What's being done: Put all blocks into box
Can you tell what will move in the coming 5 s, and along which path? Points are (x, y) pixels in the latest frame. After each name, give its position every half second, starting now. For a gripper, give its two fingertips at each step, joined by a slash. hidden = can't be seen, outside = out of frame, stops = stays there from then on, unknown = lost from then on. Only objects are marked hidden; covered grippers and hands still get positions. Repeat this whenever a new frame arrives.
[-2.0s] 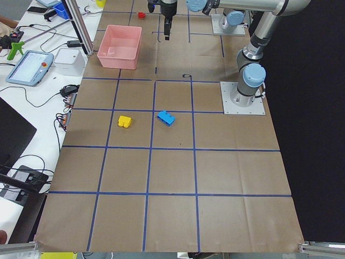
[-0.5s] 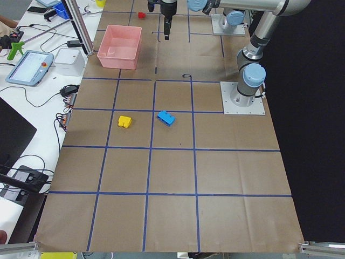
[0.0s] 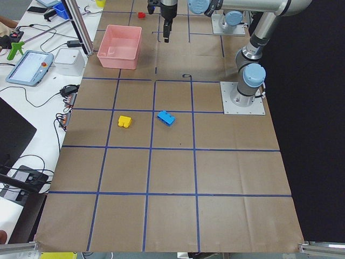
robot's left gripper: (167, 43)/(169, 32) (164, 66)/(168, 53) (167, 88)/(175, 76) (165, 97)/(175, 87) (162, 105)/(172, 95) (160, 113)/(170, 103) (163, 121)/(172, 110) (160, 119)/(169, 110) (159, 119)/(168, 110) stops
robot's right gripper: outside outside outside outside outside outside outside (174, 3)/outside (173, 7)/(172, 2) stops

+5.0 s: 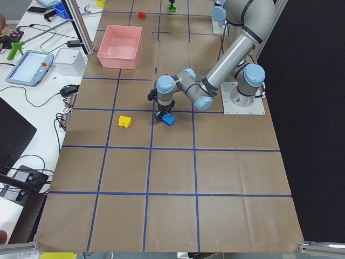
blue block: (166, 118) (167, 119) (164, 117) (155, 107) (141, 83) (131, 60) (124, 38) (128, 41) (123, 43) (119, 45) (116, 50)
robot's left gripper: (161, 120)/(169, 113) (162, 121)/(169, 113) (161, 121)/(167, 114) (151, 112)/(157, 105) (136, 87)/(140, 79) (122, 64)/(125, 56) (120, 42)/(121, 35) (125, 45)/(127, 39) (120, 47)/(122, 41) (115, 46)/(117, 39) (111, 44)/(113, 34)
robot's right gripper: (172, 7)/(171, 2) (173, 9)/(171, 3) (174, 9)/(172, 3) (174, 10)/(173, 4) (174, 8)/(172, 5) (172, 3)/outside outside outside outside outside (133, 3)/(135, 3)

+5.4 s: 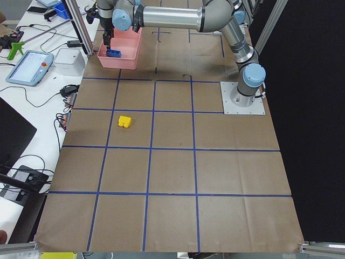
yellow block: (125, 121) (125, 121) (125, 121) (125, 121) (125, 121) (125, 121) (123, 120) (122, 118) (120, 109) (113, 81) (115, 60)
robot's left gripper: (109, 49)/(112, 39) (106, 75)/(112, 63) (114, 107)/(121, 94) (114, 122)/(122, 110) (120, 127)/(127, 115) (124, 129)/(130, 117) (124, 127)/(127, 120) (124, 124)/(125, 122) (121, 119)/(121, 118) (112, 88)/(113, 87) (117, 55)/(118, 54)
robot's right gripper: (128, 17)/(130, 17) (123, 25)/(124, 25) (120, 23)/(122, 23) (123, 9)/(125, 6) outside (144, 2)/outside (142, 13)/(143, 7) (140, 19)/(140, 14) (140, 20)/(140, 16) (144, 20)/(143, 18) (145, 16)/(145, 14)

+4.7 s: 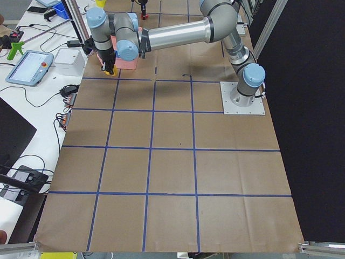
yellow block: (111, 70) (118, 53) (122, 43) (127, 51) (131, 59) stops
red block: (144, 16) hidden hidden hidden hidden hidden (123, 32) (122, 37) (121, 43) (121, 47) (121, 47)
robot's left gripper: (113, 74)/(113, 73) (121, 47)/(121, 46) (125, 47)/(125, 46) (120, 49)/(120, 42) (117, 48)/(118, 37) (130, 48)/(132, 37) (150, 46)/(152, 35) (155, 42)/(157, 31) (153, 40)/(155, 30) (154, 40)/(157, 29) (158, 40)/(159, 29)
robot's right gripper: (145, 20)/(145, 18) (144, 12)/(144, 10) (139, 1)/outside outside (124, 12)/(124, 11) (120, 28)/(120, 26) (123, 34)/(123, 31) (123, 27)/(123, 21) (132, 1)/outside outside outside

